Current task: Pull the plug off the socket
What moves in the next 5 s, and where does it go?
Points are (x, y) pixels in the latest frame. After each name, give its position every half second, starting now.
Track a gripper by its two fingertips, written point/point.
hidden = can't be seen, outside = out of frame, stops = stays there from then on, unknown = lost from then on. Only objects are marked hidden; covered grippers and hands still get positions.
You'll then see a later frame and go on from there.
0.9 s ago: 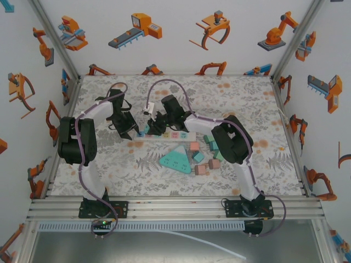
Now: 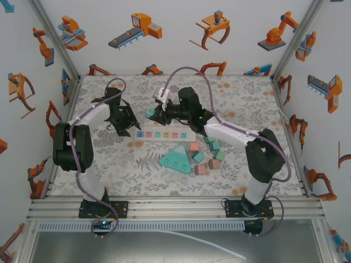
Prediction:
teal cube plug: (151, 114) (174, 136) (198, 158) (209, 173) (204, 176) stops
robot's left gripper: (133, 135)/(141, 130) (144, 119)/(152, 117) (158, 122)/(164, 135) (159, 126)/(164, 143) (157, 126)/(163, 142) (157, 125)/(163, 142) (149, 124)/(159, 138) (97, 134)/(116, 131) (94, 140)/(111, 135) (100, 132)/(117, 130) (101, 132)/(117, 129)
robot's right gripper: (150, 117)/(152, 113) (183, 121)/(186, 119) (208, 158)/(211, 158) (206, 179)/(208, 180) (199, 177)/(202, 180) (201, 175)/(207, 179) (218, 155)/(231, 156) (248, 136)/(266, 142) (242, 132)/(258, 137) (237, 128)/(253, 131) (237, 127)/(253, 130)

